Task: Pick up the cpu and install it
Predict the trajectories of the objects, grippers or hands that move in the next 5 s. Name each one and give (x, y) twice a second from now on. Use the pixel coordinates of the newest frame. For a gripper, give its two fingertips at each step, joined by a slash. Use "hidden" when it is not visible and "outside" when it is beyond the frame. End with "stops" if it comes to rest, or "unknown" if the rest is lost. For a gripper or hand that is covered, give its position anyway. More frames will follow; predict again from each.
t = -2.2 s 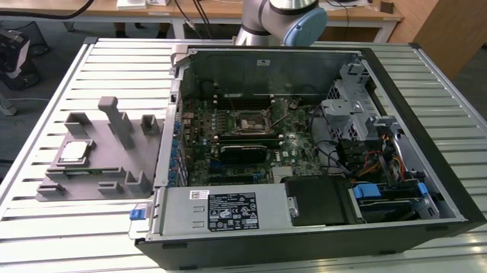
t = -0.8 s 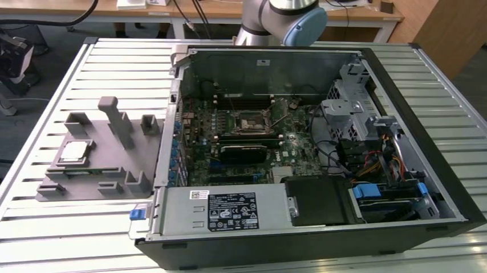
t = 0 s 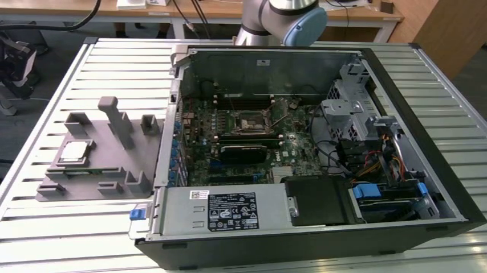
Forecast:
gripper: (30, 101)/(30, 101) (33, 103)/(33, 103) (35, 104)/(34, 104) (36, 106)/(35, 106) (41, 109)/(35, 109) (48, 112)/(31, 112) (55, 113)/(27, 114) (59, 116)/(24, 116) (62, 119)/(25, 120) (64, 123)/(28, 123) (66, 126)/(31, 127)

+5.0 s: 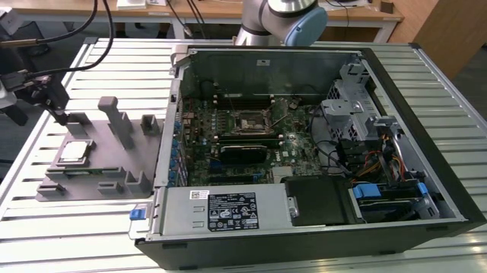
gripper: (66, 126)/(31, 127) (69, 129)/(33, 131) (71, 132)/(36, 134) (73, 135)/(38, 137) (75, 136)/(40, 138) (76, 138)/(43, 140) (78, 140)/(45, 142) (80, 143)/(48, 144) (83, 146)/(51, 146) (85, 148)/(54, 148) (87, 149)/(55, 149)

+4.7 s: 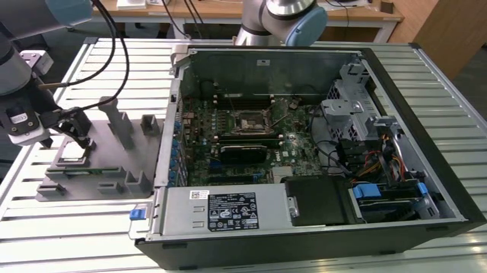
gripper: (86, 148)/(54, 149) (87, 149)/(56, 150) (88, 151)/(57, 151) (89, 152)/(59, 152) (90, 153)/(60, 153) (91, 153)/(61, 153) (90, 154)/(64, 154) stops

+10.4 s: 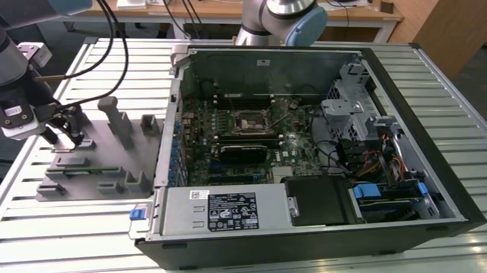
silver square CPU: (65, 142) (63, 140) (62, 138) (60, 136) (59, 135) (58, 134) (57, 133) stops
gripper: (80, 145)/(59, 145) (79, 143)/(58, 143) (77, 141)/(56, 141) (76, 140)/(54, 139) (75, 138)/(53, 138) (74, 137)/(52, 137) (73, 136)/(51, 136) stops

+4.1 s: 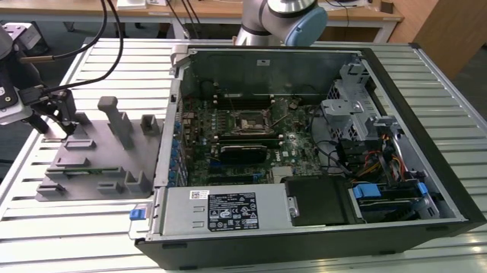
silver square CPU: (56, 131) (55, 130) (54, 130) (53, 129) (53, 128) (51, 126) (49, 124) (47, 121) (44, 118) (42, 115) (39, 111)
gripper: (72, 135)/(50, 135) (72, 135)/(50, 134) (72, 134)/(49, 134) (71, 133)/(49, 133) (70, 132)/(48, 132) (68, 130)/(46, 130) (67, 127)/(44, 127) (65, 125)/(42, 125) (63, 122)/(40, 122) (61, 119)/(37, 118) (58, 115)/(35, 114)

